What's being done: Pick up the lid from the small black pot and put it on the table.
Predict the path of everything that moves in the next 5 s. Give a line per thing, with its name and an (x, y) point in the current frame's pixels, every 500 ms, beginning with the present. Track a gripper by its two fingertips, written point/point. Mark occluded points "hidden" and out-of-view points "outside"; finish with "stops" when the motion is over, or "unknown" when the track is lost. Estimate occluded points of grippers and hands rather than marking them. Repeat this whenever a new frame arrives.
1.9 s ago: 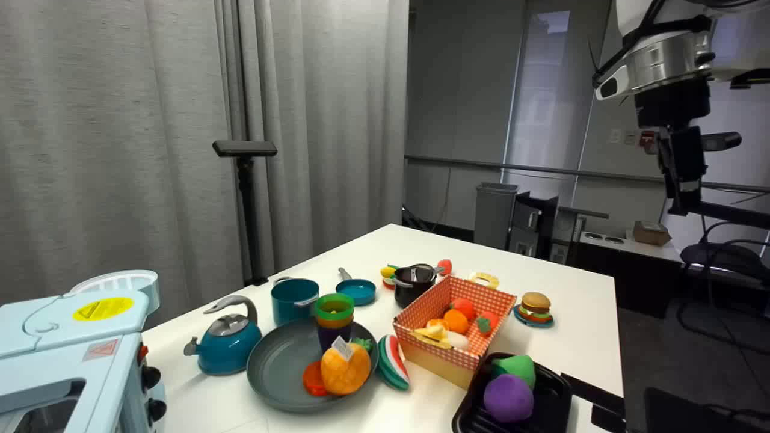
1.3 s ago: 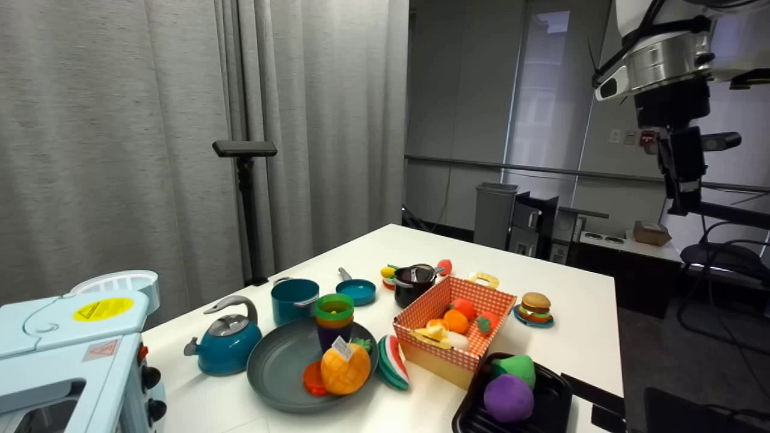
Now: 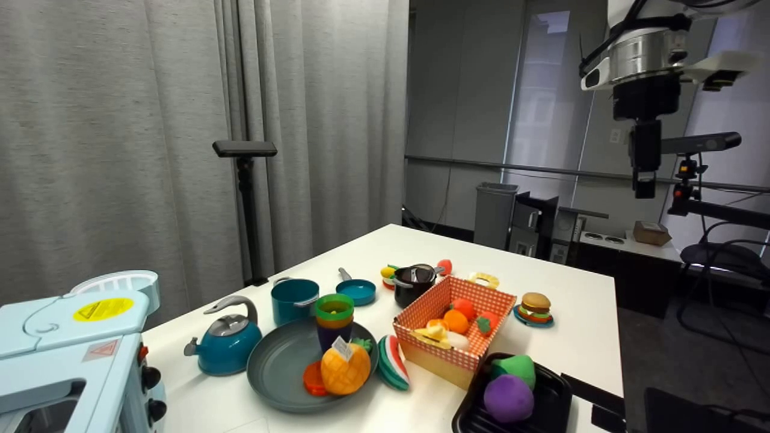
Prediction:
gripper: (641, 188)/(645, 197) (587, 196)/(584, 204) (543, 208)/(533, 219) (538, 211)/(528, 222) (524, 214)/(512, 226) (487, 228)/(469, 240) (450, 232)/(425, 243) (443, 238)/(416, 248) (447, 242)/(419, 252) (448, 245)/(420, 255) (445, 254)/(418, 265)

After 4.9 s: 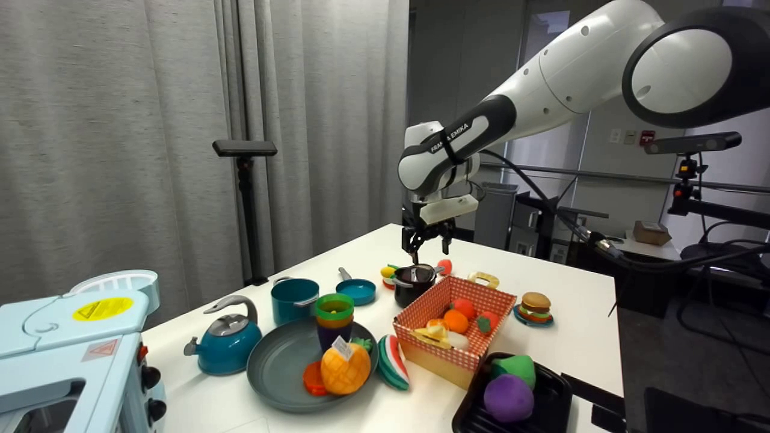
gripper: (446, 253)/(418, 264) (443, 260)/(417, 271) (431, 258)/(407, 272) (430, 263)/(406, 279) (425, 263)/(413, 271) (417, 267)/(417, 267) (415, 263)/(415, 264) (424, 260)/(409, 267) (434, 262)/(404, 272) (427, 269)/(411, 274) (420, 268)/(415, 269)

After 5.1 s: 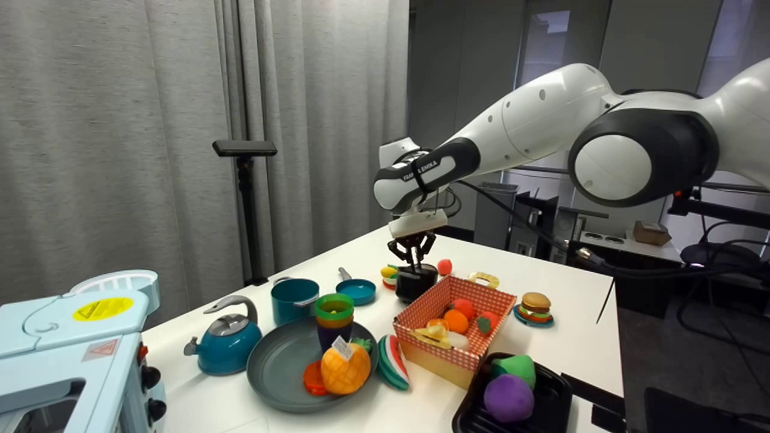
glass pot lid: (416, 272) (414, 265) (402, 254) (400, 256) (396, 270) (396, 292) (402, 296) (405, 287) (402, 285) (396, 295) (389, 308)
gripper: (420, 268)/(416, 269) (418, 259)/(413, 261) (405, 248)/(401, 249) (406, 244)/(402, 245) (397, 262)/(394, 264) (397, 286)/(395, 289) (401, 290)/(398, 293) (411, 278)/(408, 280) (404, 273)/(401, 276) (391, 277)/(388, 279) (389, 278)/(386, 280)

